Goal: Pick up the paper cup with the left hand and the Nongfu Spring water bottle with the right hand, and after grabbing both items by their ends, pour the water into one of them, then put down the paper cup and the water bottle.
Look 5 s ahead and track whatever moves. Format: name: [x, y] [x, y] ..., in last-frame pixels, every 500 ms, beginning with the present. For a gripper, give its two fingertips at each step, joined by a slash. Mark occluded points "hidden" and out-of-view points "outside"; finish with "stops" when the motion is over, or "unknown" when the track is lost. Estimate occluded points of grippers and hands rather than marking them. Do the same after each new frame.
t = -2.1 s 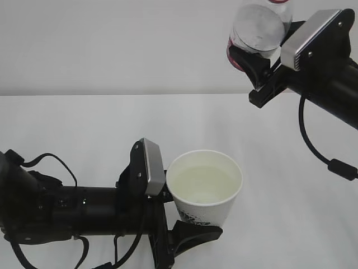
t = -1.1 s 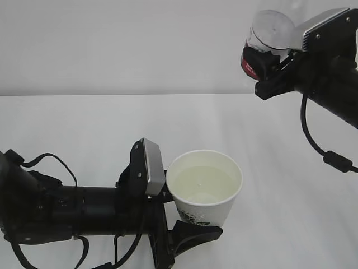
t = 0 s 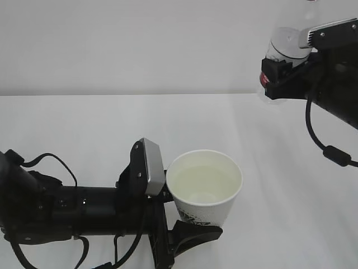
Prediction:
clear water bottle with red label: [290, 49] [298, 55] [300, 61] [304, 70] [321, 73] [312, 89] [306, 101] [303, 102] [300, 104] stops
robot's right gripper: [266, 68]/[291, 62] [276, 74]/[301, 69] [280, 78]/[305, 73] [281, 92]/[306, 88] [300, 92]/[326, 90] [291, 107]/[315, 106] [285, 120]/[308, 119] [282, 120]/[306, 120] [276, 122]/[307, 120] [279, 120]/[311, 118] [284, 116]/[317, 115]

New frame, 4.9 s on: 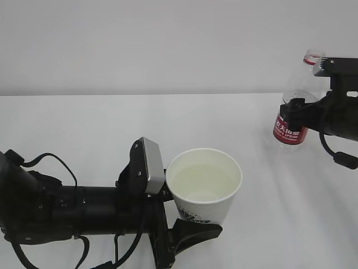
white paper cup: [204, 189] [202, 186] [201, 181] [199, 177] [192, 163] [185, 152] [177, 142] [156, 128] [133, 117] [114, 111] [92, 105]
robot's left gripper: [207, 197]/[218, 230] [205, 194]/[218, 225] [203, 189]/[217, 218] [203, 187]/[216, 217] [196, 174]/[212, 198] [190, 165]/[208, 187] [180, 154]/[199, 172] [160, 141]/[180, 154] [137, 131]/[158, 141] [118, 124]/[139, 132] [100, 119]/[121, 126]
robot's right gripper: [283, 115]/[316, 114] [288, 118]/[322, 118] [293, 108]/[326, 106] [290, 106]/[322, 102] [303, 110]/[336, 109] [318, 118]/[352, 118] [318, 126]/[353, 126] stops

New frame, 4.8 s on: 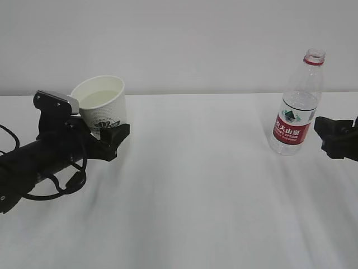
white paper cup: [102, 107] [81, 103] [61, 99] [54, 105] [48, 110] [48, 115] [49, 123] [48, 125] [48, 126] stops
robot's left gripper: [108, 121]/[129, 128] [89, 117]/[111, 122] [68, 113]/[90, 116] [52, 112]/[76, 115] [53, 124]/[76, 126] [52, 127]/[75, 128] [52, 137]/[75, 138] [52, 137]/[76, 138] [48, 131]/[78, 132] [45, 127]/[75, 128] [37, 148]/[68, 149]

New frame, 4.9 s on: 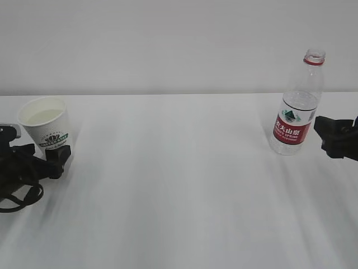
robot's left gripper: [38, 148]/[69, 149] [27, 133]/[59, 134] [18, 107]/[52, 109] [0, 80]/[37, 83] outside/[16, 60] outside outside outside outside outside outside
robot's right gripper: [318, 126]/[352, 125] [317, 126]/[352, 125] [326, 107]/outside [343, 93]/outside outside outside outside outside outside outside outside

